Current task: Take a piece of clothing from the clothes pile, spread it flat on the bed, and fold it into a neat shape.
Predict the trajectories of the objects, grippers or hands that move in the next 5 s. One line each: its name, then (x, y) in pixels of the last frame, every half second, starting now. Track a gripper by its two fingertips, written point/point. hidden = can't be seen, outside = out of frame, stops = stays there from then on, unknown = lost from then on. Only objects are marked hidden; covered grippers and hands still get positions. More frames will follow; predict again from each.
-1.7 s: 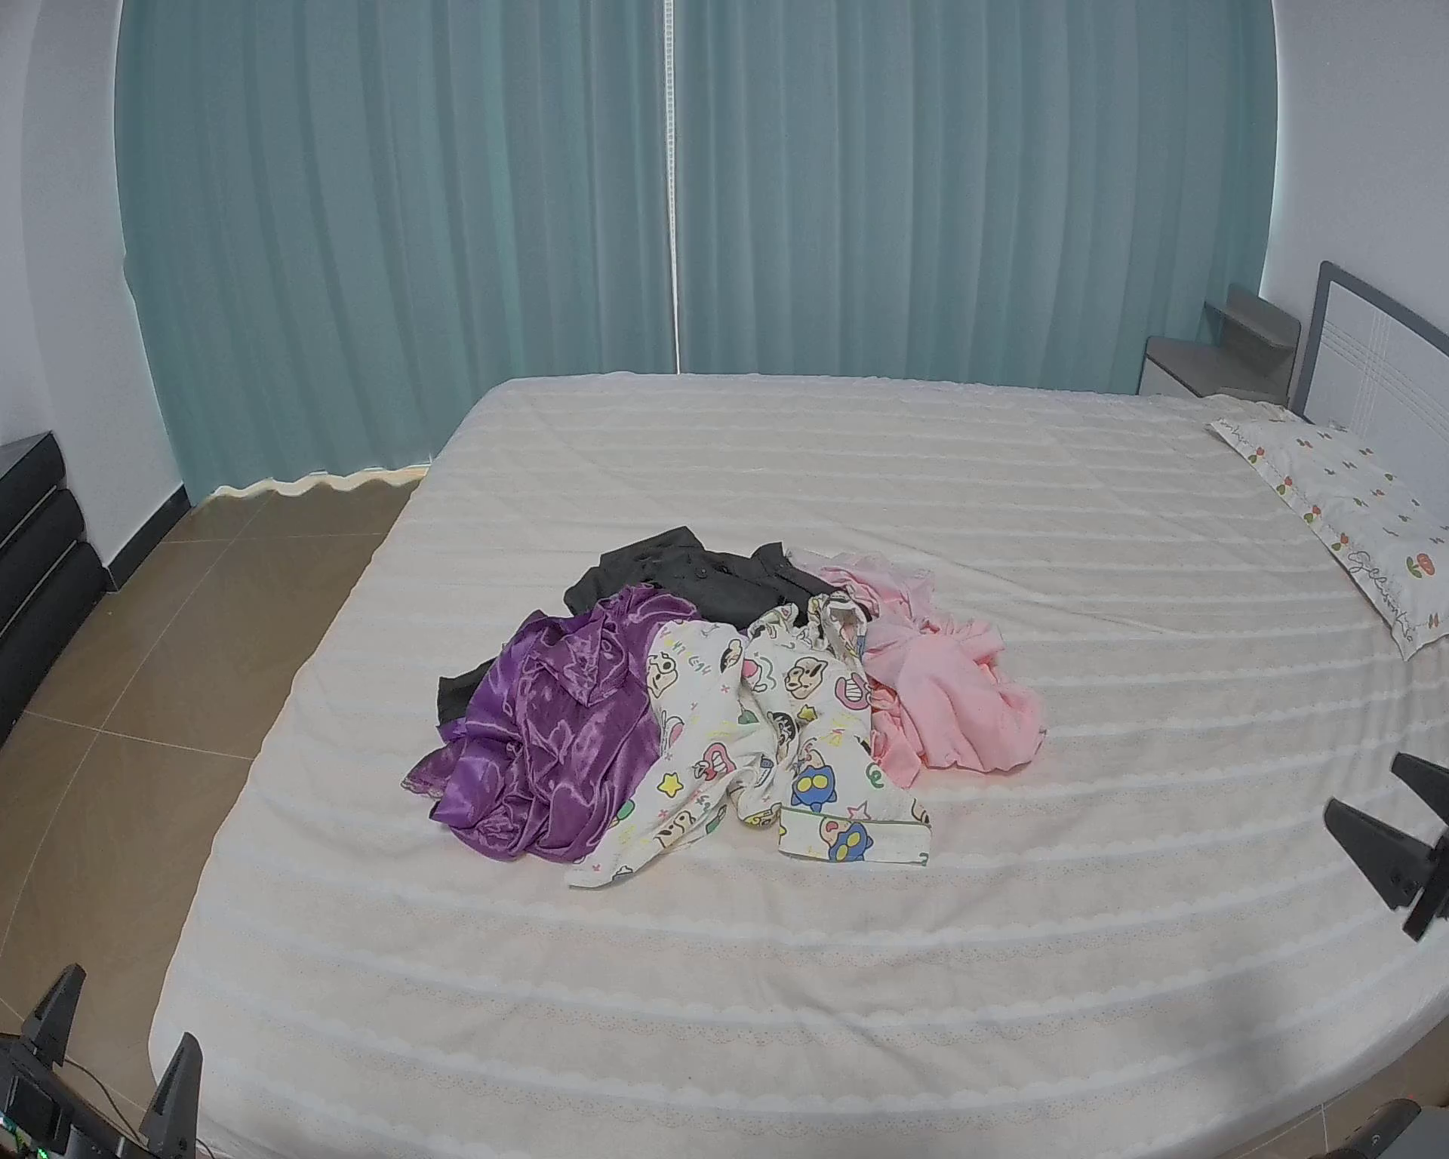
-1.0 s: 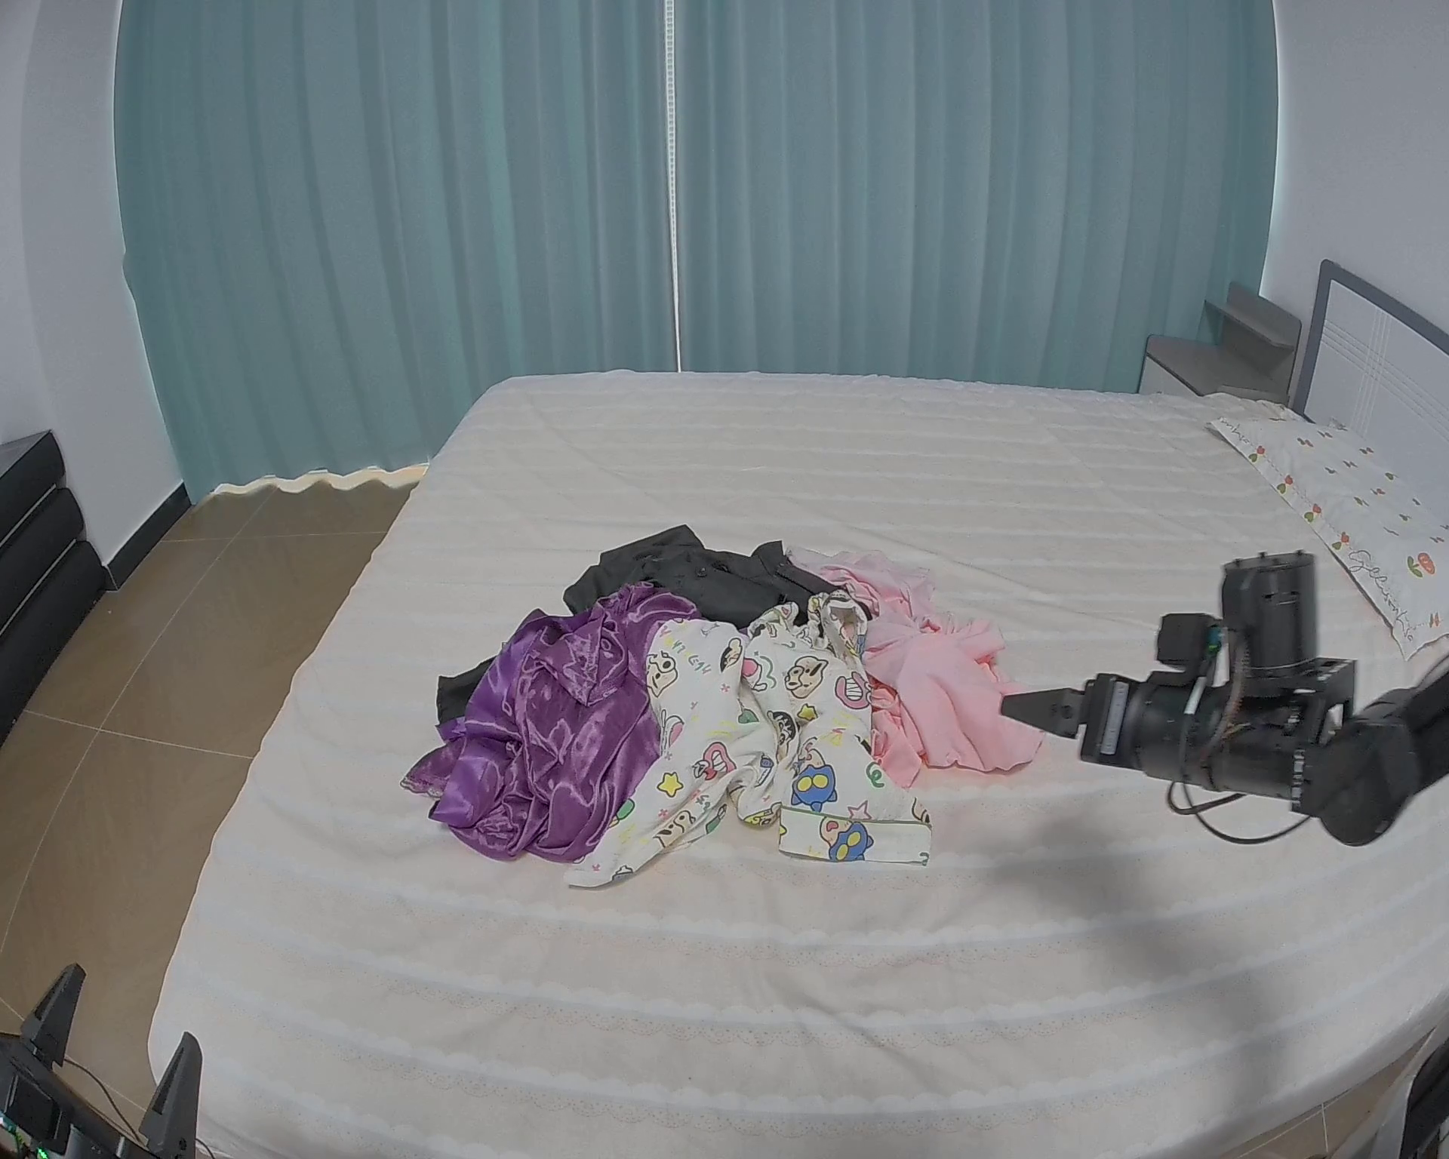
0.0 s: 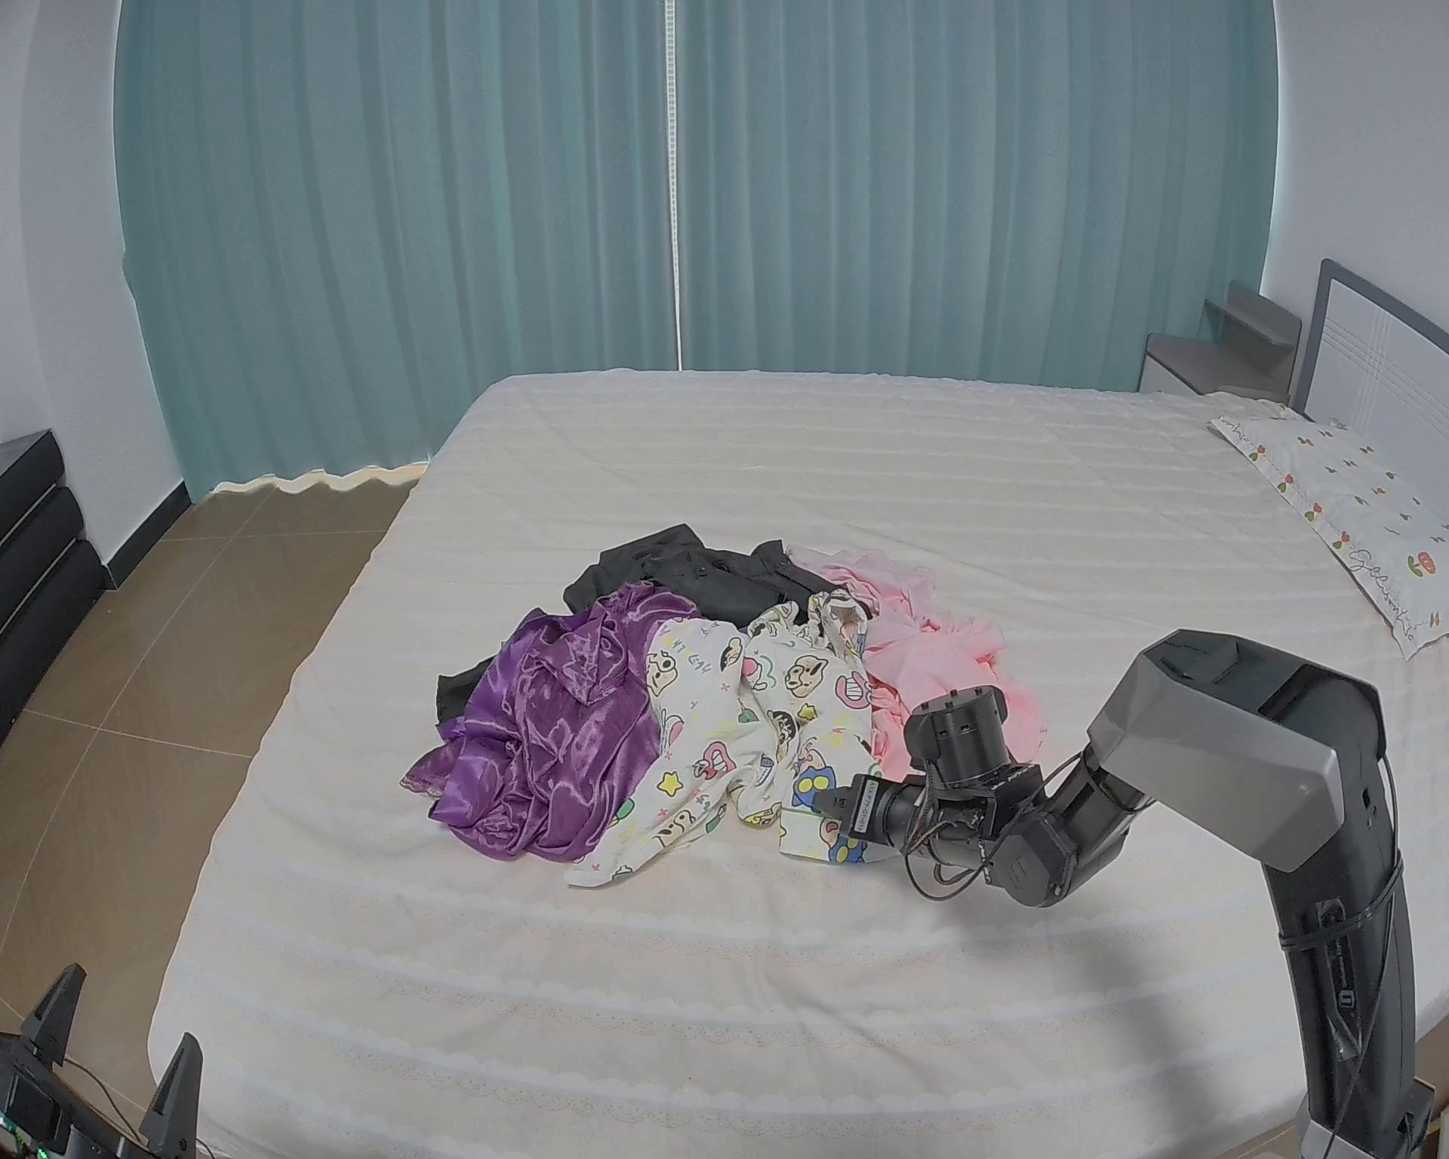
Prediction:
white cartoon-print pajama shirt: (756, 738) (761, 738) (782, 742) (823, 758) (874, 769) (888, 751) (878, 730) (875, 724) (877, 724) (889, 744) (917, 772)
robot's left gripper: (82, 969)/(188, 1035) (82, 969)/(188, 1035) (82, 969)/(188, 1035) (74, 961)/(177, 1026) (156, 892)/(247, 1017) (402, 877)/(497, 983) (623, 864)/(735, 925) (689, 858)/(806, 886) (678, 853)/(792, 867) (707, 904)/(718, 905) (616, 844)/(620, 844)
robot's right gripper: (831, 800)/(875, 811) (865, 828)/(870, 829) (934, 811)/(938, 812) (1019, 719)/(1021, 719) (1002, 569)/(1004, 569) (948, 491)/(951, 493) (922, 466)/(924, 468) (918, 457)/(921, 459) (931, 462)/(933, 464) (968, 475)/(970, 477) (1083, 536)/(1086, 538)

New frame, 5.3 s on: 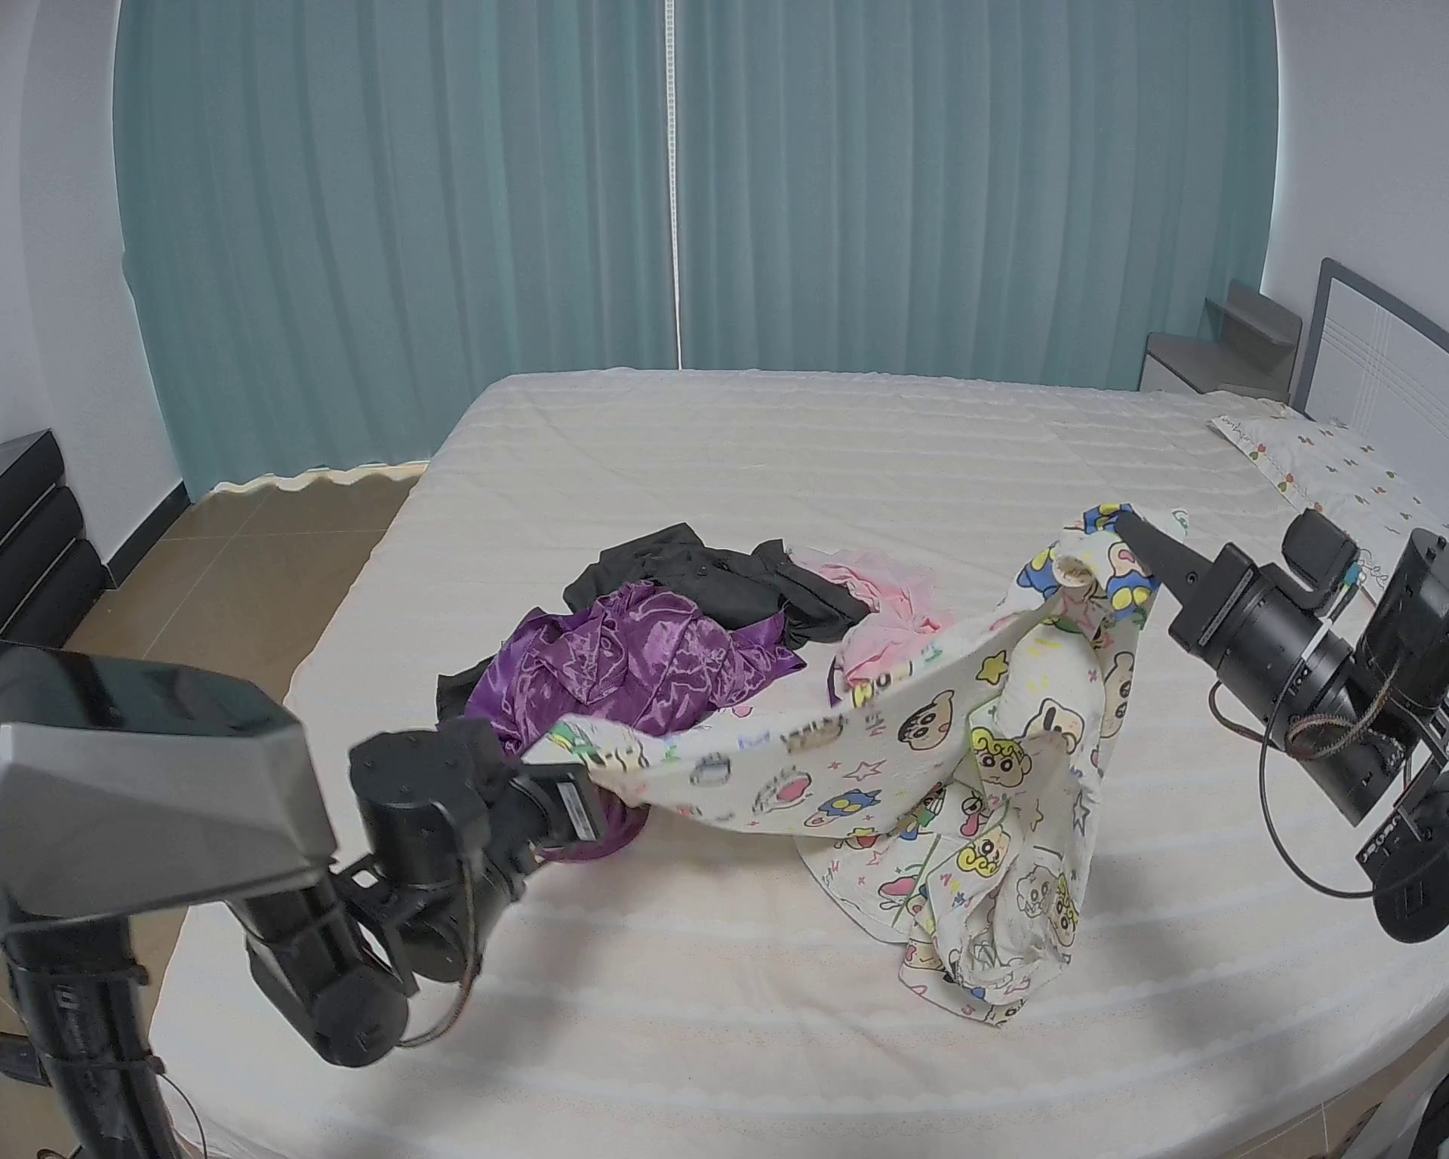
white cartoon-print pajama shirt: (933, 770) (874, 589) (825, 619) (846, 700) (869, 749) (878, 749) (878, 756) (879, 765) (870, 780) (864, 792) (861, 802)
robot's left gripper: (530, 695)/(535, 694) (409, 442)/(414, 440) (404, 357)/(408, 353) (489, 572)/(493, 570) (521, 632)/(526, 630) (524, 644)/(528, 642) (545, 657)/(549, 654) (589, 677)/(594, 675) (597, 683)/(601, 681) (609, 675)/(614, 673) (608, 669)/(613, 667)
robot's right gripper: (1134, 508)/(1137, 511) (1201, 284)/(1204, 288) (1189, 292)/(1193, 296) (1157, 446)/(1161, 449) (1159, 488)/(1162, 491) (1157, 508)/(1160, 511) (1149, 530)/(1152, 533) (1157, 537)/(1161, 540) (1171, 535)/(1174, 538) (1192, 542)/(1195, 545) (1210, 530)/(1213, 533)

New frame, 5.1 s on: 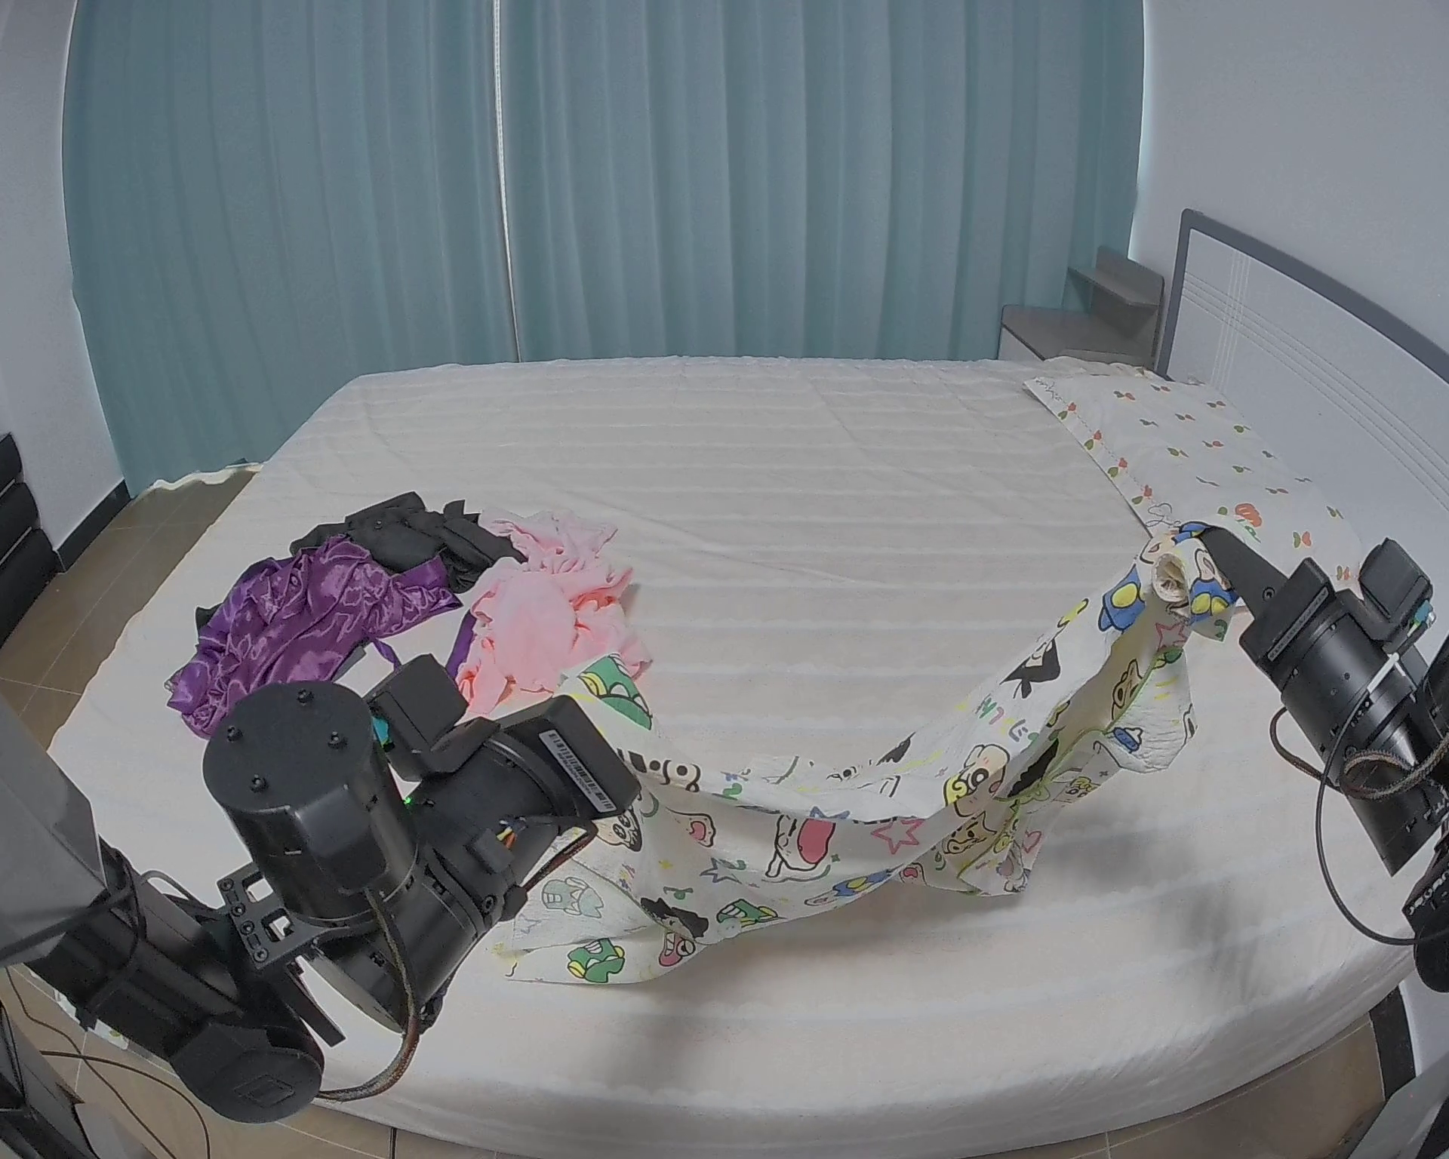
white cartoon-print pajama shirt: (860, 804) (853, 807) (859, 795) (845, 809) (811, 810) (812, 830) (814, 849) (816, 864) (819, 875) (822, 886) (813, 908)
robot's left gripper: (608, 670)/(613, 668) (581, 662)/(586, 660) (466, 594)/(471, 592) (286, 507)/(290, 504) (251, 525)/(254, 523) (171, 490)/(173, 487) (258, 675)/(262, 675) (274, 625)/(278, 623) (374, 528)/(379, 527) (488, 600)/(493, 599) (508, 665)/(568, 650)
robot's right gripper: (1211, 535)/(1214, 539) (1220, 563)/(1223, 566) (1323, 533)/(1323, 535) (1444, 513)/(1441, 513) outside outside outside (1369, 582)/(1368, 582) (1277, 525)/(1278, 527) (1166, 549)/(1168, 551) (1070, 619)/(1095, 629)

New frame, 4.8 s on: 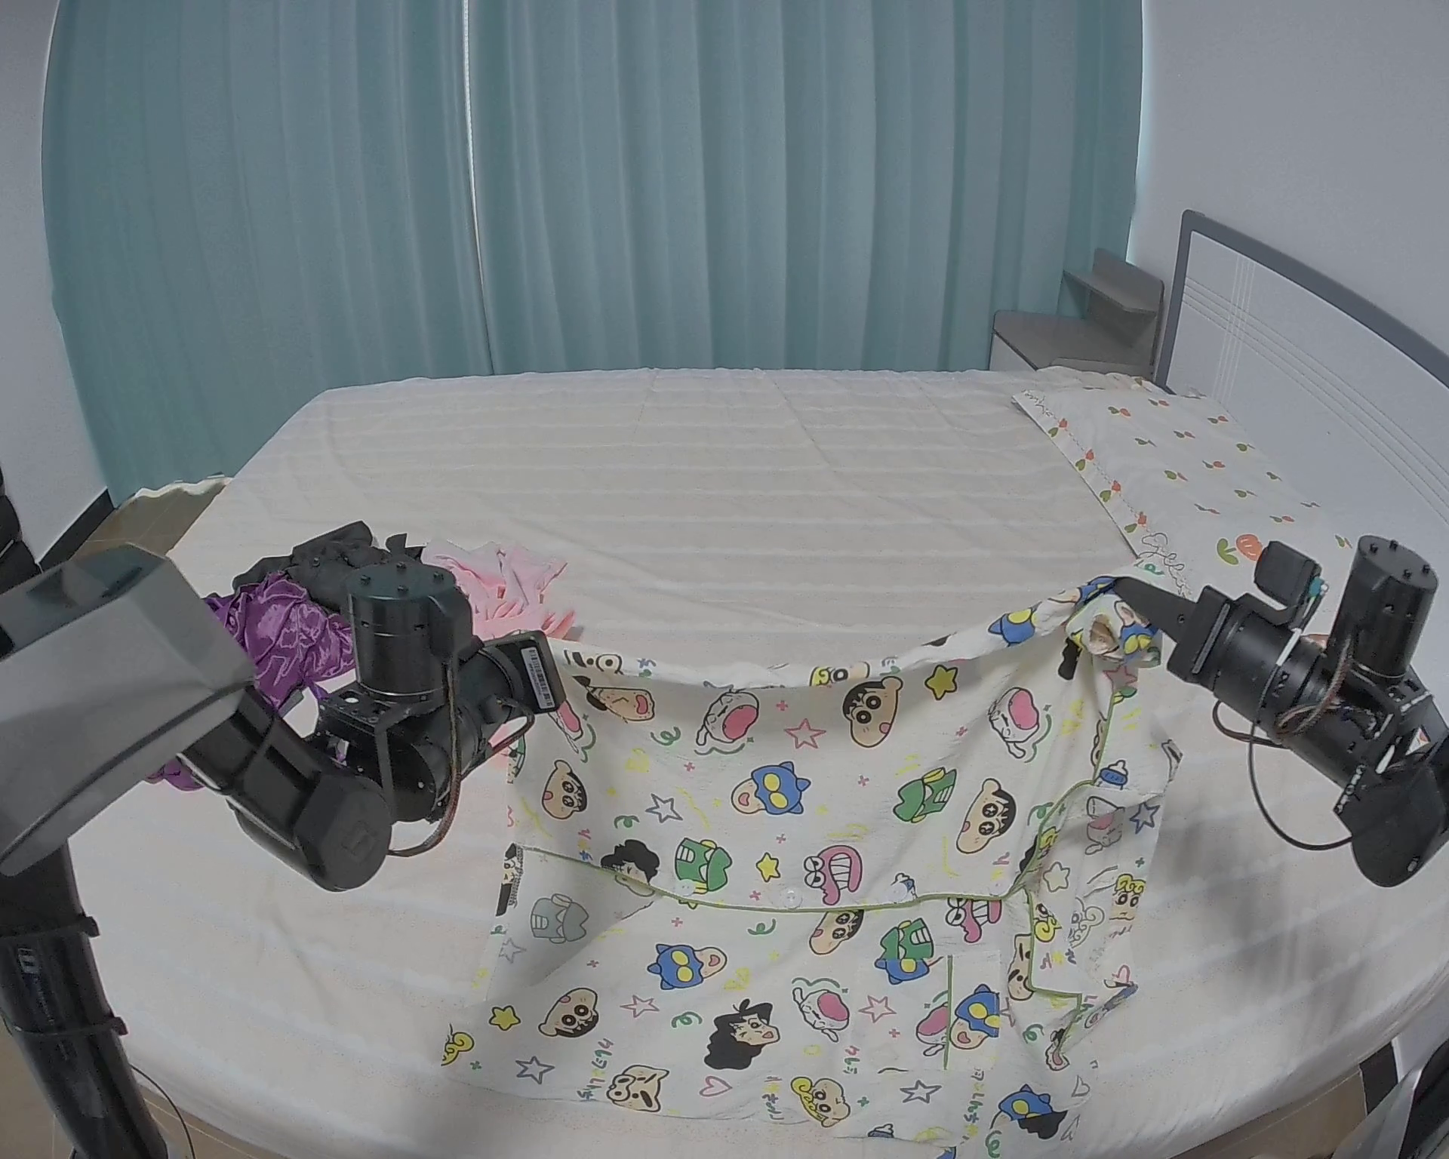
white cartoon-print pajama shirt: (824, 892) (797, 933) (797, 933) (797, 933) (797, 933) (798, 933) (800, 933) (815, 933) (836, 929) (854, 926) (854, 926)
robot's left gripper: (521, 649)/(526, 648) (476, 656)/(567, 625) (424, 689)/(505, 647) (438, 774)/(521, 711) (434, 798)/(517, 730) (436, 789)/(517, 721) (436, 799)/(518, 733) (437, 820)/(523, 758) (445, 845)/(534, 788) (495, 951)/(591, 913) (492, 1005)/(594, 980)
robot's right gripper: (1112, 594)/(1115, 595) (1040, 608)/(1101, 643) (1096, 695)/(1149, 738) (1099, 839)/(1156, 860) (1081, 894)/(1149, 891) (1056, 909)/(1102, 900) (1097, 905)/(1101, 904) (1166, 869)/(1169, 869) (1196, 845)/(1204, 846) (1169, 839)/(1232, 857) (1165, 852)/(1226, 873)

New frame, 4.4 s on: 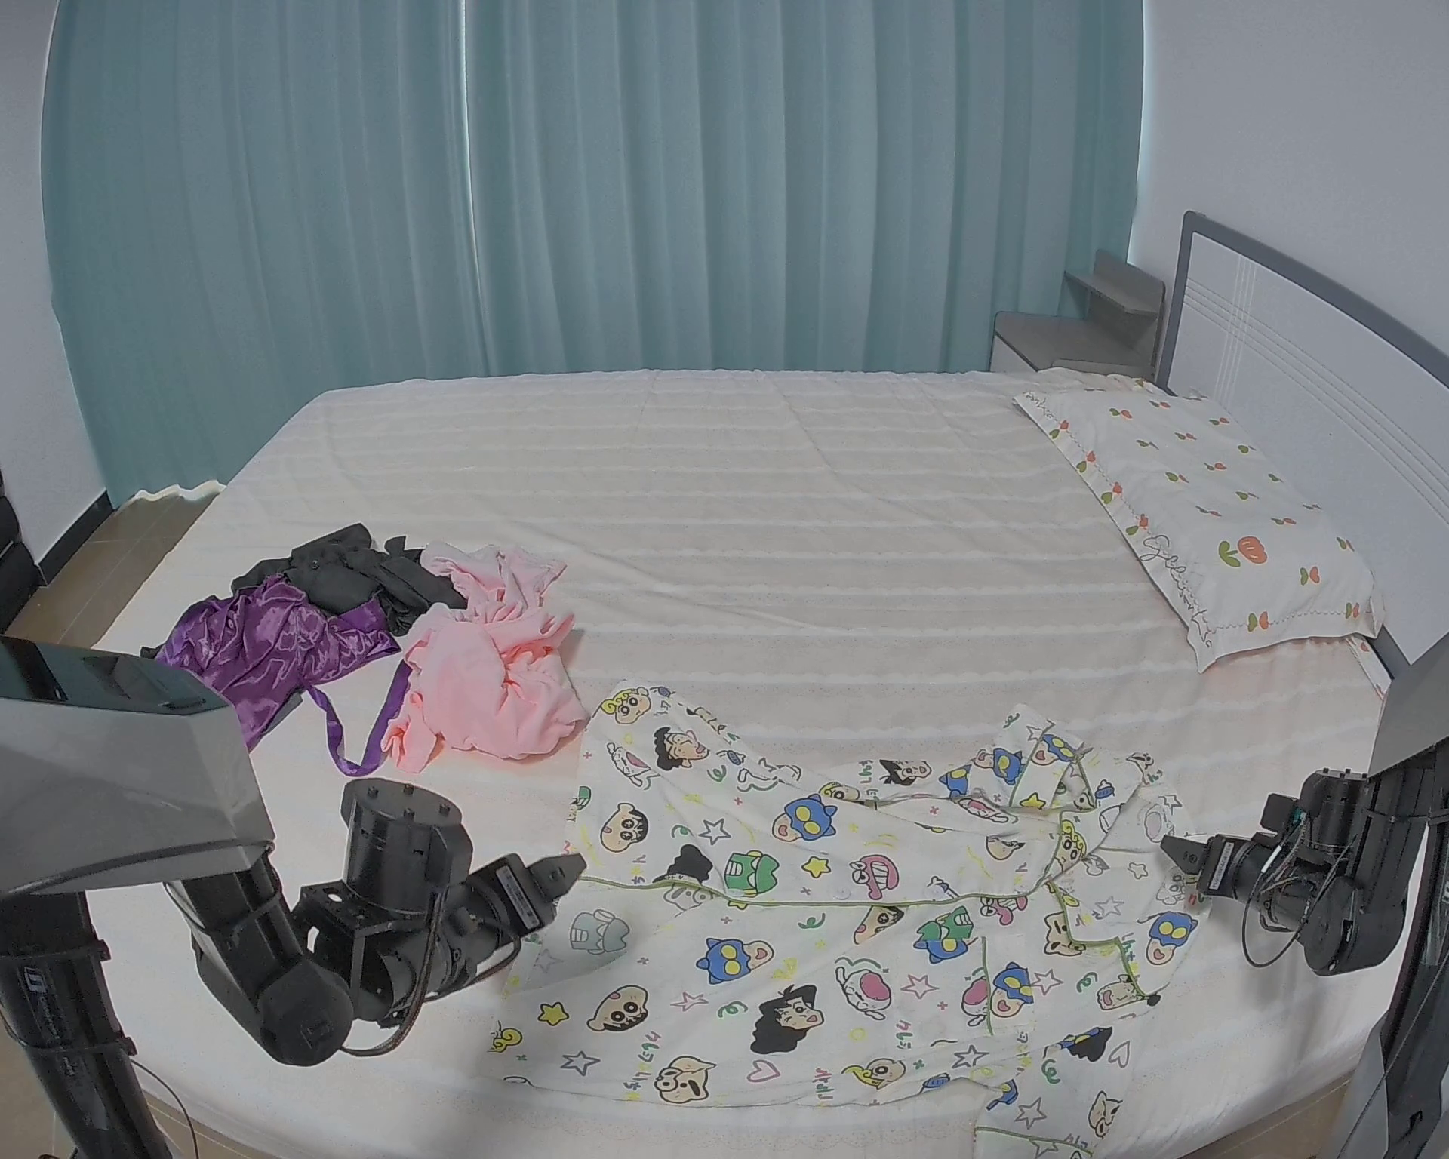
robot's left gripper: (489, 925)/(582, 882) (489, 1002)/(590, 977) (552, 1003)/(656, 983) (611, 1051)/(722, 1050) (609, 1073)/(720, 1091) (585, 1028)/(692, 1023) (550, 1012)/(649, 991) (587, 1019)/(690, 1011) (644, 1047)/(754, 1053) (644, 1033)/(746, 1005) (541, 938)/(612, 874)
robot's right gripper: (1170, 839)/(1235, 851) (1165, 851)/(1226, 872) (1162, 854)/(1223, 875) (1159, 859)/(1220, 880) (1155, 866)/(1216, 886) stops

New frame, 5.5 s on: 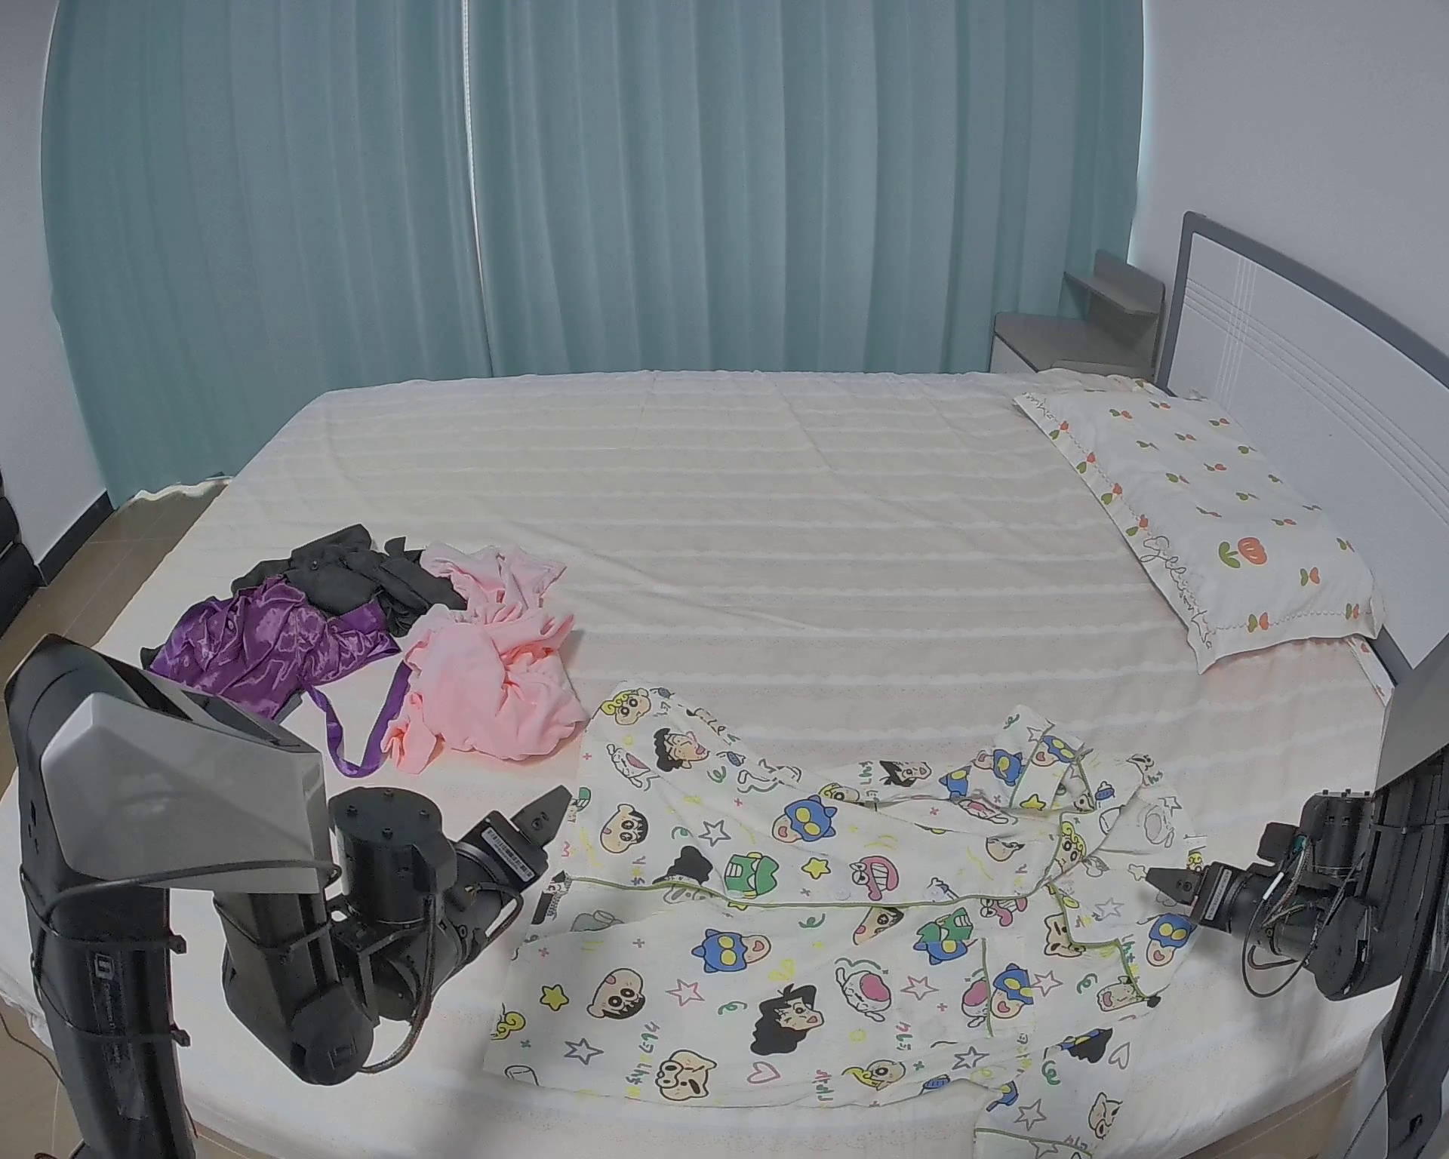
robot's left gripper: (486, 853)/(558, 792) (510, 960)/(593, 932) (498, 987)/(583, 965) (520, 947)/(599, 914) (527, 941)/(612, 918) (519, 973)/(607, 953) (542, 956)/(633, 945) (565, 902)/(643, 863) (477, 802)/(537, 741) (498, 926)/(575, 911) (506, 986)/(589, 991)

